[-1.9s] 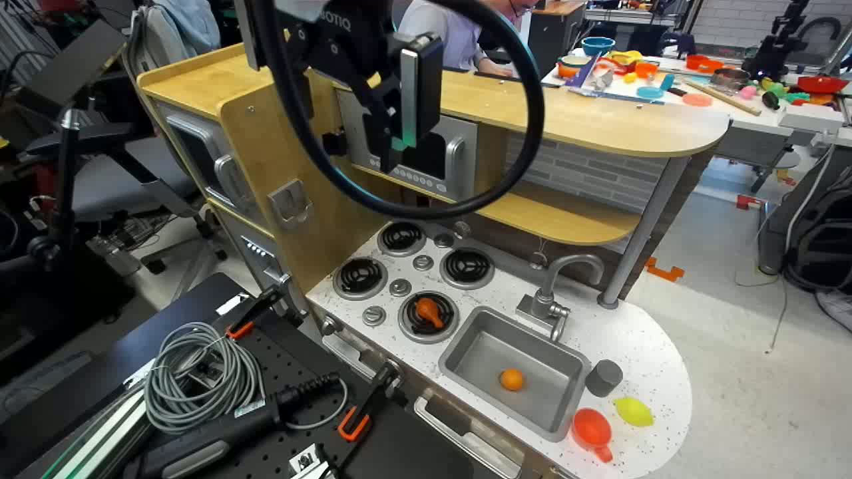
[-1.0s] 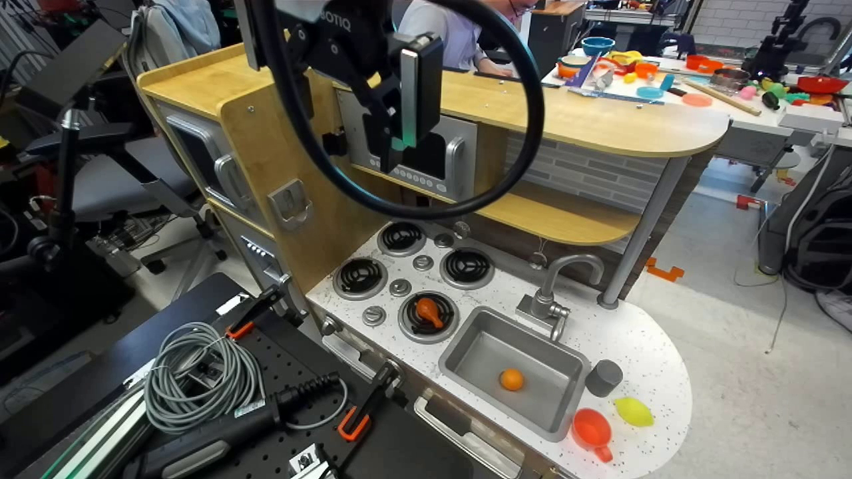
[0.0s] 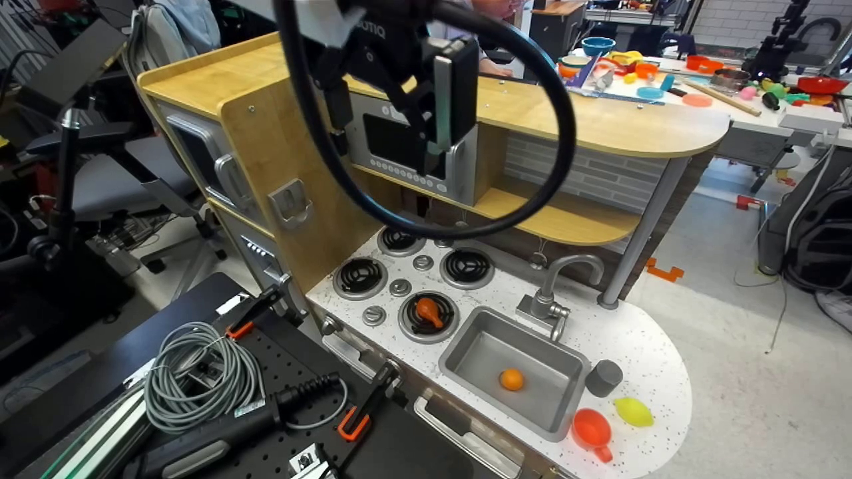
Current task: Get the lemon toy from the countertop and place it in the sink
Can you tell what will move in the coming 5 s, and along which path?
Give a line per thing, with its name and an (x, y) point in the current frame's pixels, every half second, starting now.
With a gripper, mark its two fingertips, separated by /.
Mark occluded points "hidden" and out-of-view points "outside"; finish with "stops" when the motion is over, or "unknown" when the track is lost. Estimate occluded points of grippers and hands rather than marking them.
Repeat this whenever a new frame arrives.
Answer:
yellow toy lemon: (634, 411) (634, 411) (634, 411) (634, 411) (634, 411) (634, 411) (634, 411) (634, 411) (634, 411) (637, 409) (661, 402)
gripper: (428, 170)/(349, 129) (543, 254)/(471, 207) (607, 332)/(545, 270) (655, 378)/(615, 303) (660, 444)/(647, 370) (675, 447)/(674, 382) (653, 444)/(658, 389) (640, 430)/(644, 380) (629, 440)/(633, 392) (642, 431)/(640, 406) (668, 422)/(666, 399)

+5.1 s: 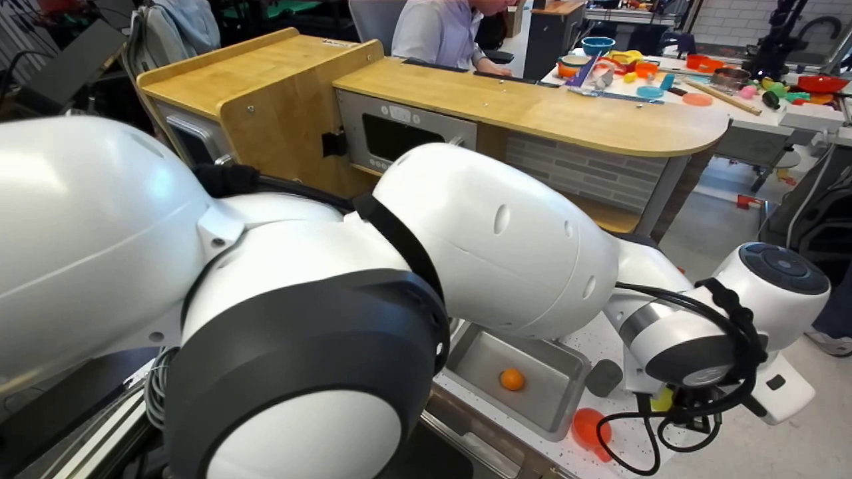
yellow toy lemon: (664, 400) hidden (580, 346) (545, 357) (509, 368) (482, 376) stops
gripper: (672, 420)/(670, 398) (672, 375)/(663, 352) (595, 359)/(585, 338) (522, 385)/(509, 366) (511, 389)/(496, 373) (491, 381)/(477, 367) (492, 378)/(477, 365) (490, 380)/(474, 368) (487, 385)/(472, 374) (499, 387)/(473, 369) (520, 372)/(482, 346)

